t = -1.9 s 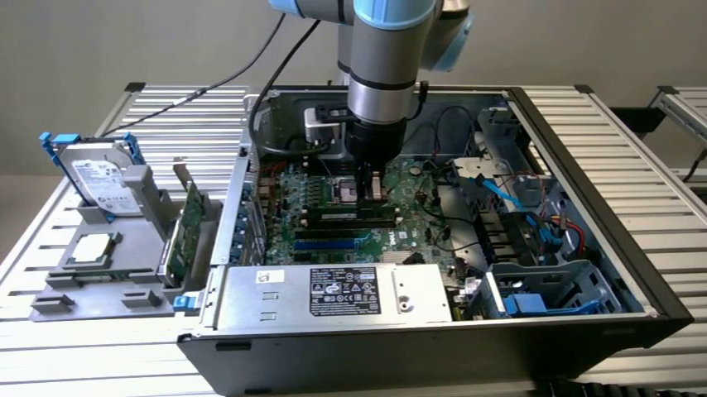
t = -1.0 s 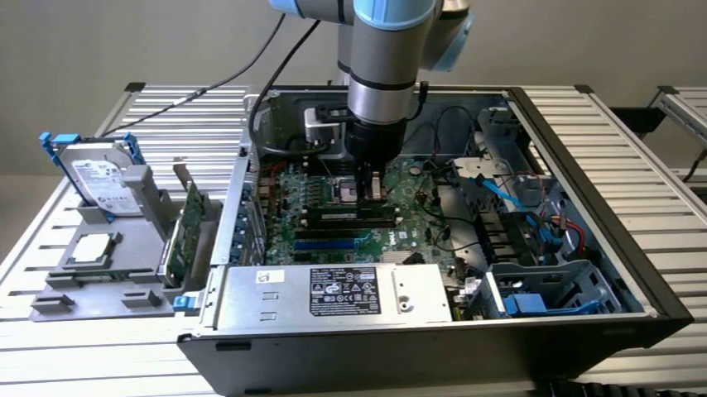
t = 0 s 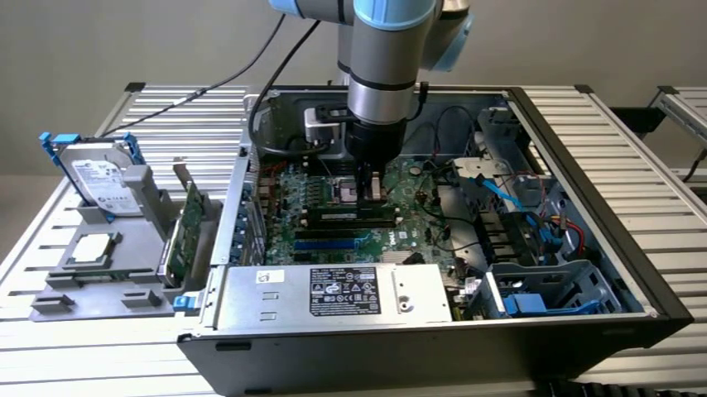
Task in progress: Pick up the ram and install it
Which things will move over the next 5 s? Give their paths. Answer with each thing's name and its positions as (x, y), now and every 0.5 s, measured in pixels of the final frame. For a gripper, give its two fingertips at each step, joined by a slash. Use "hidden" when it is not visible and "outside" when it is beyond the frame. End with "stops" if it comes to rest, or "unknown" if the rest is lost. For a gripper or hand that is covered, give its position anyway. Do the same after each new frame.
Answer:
gripper: (363, 214)/(363, 216) (363, 214)/(363, 216) (362, 215)/(363, 217) (362, 216)/(363, 217) (362, 216)/(363, 218) (362, 216)/(363, 219) (362, 212)/(364, 223) (361, 207)/(365, 225) (360, 199)/(364, 219) (356, 197)/(360, 216) (353, 200)/(355, 213)

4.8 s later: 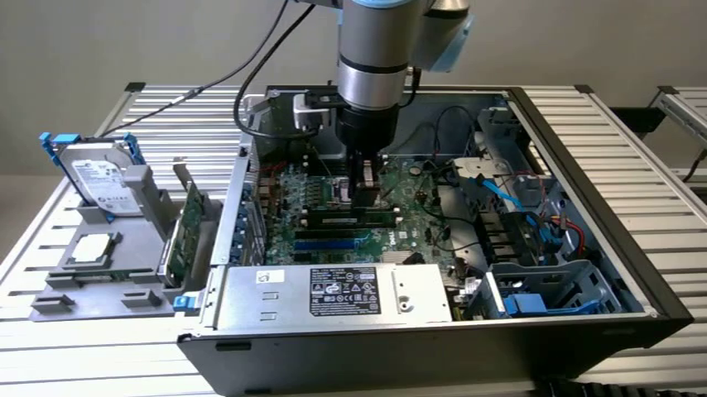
gripper: (354, 198)/(357, 215) (352, 203)/(354, 211) (353, 206)/(353, 207) (353, 206)/(353, 207) (353, 206)/(353, 207) (354, 207)/(354, 207) (353, 209)/(354, 210) stops

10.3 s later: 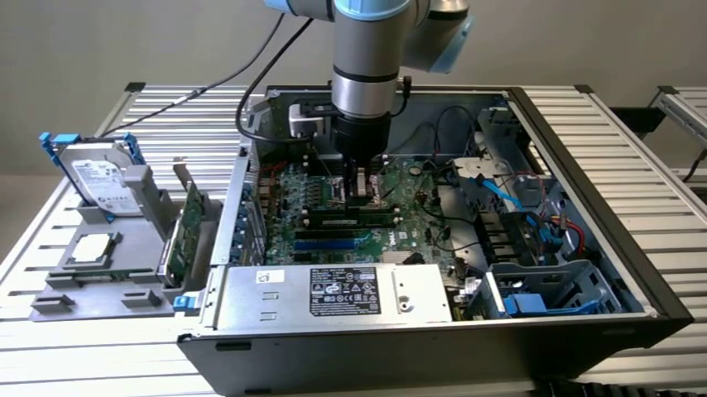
gripper: (351, 215)/(351, 216) (351, 214)/(351, 214) (349, 212)/(349, 212) (343, 212)/(343, 212) (336, 212)/(336, 212) (330, 212)/(330, 213) stops

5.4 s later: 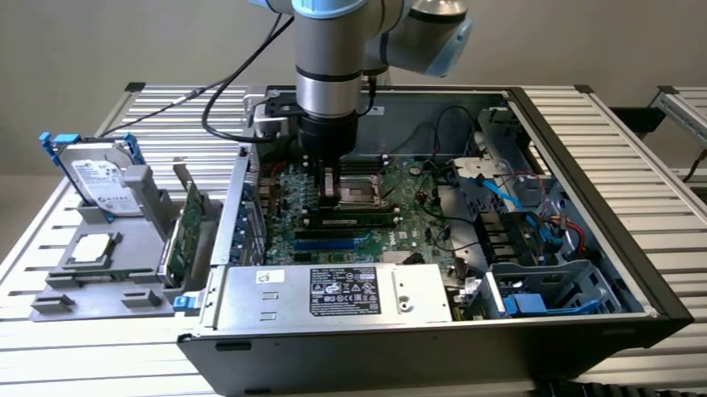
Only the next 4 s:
gripper: (325, 216)/(325, 216) (325, 211)/(325, 212) (327, 208)/(327, 208) (335, 207)/(335, 208) (347, 207)/(347, 207) stops

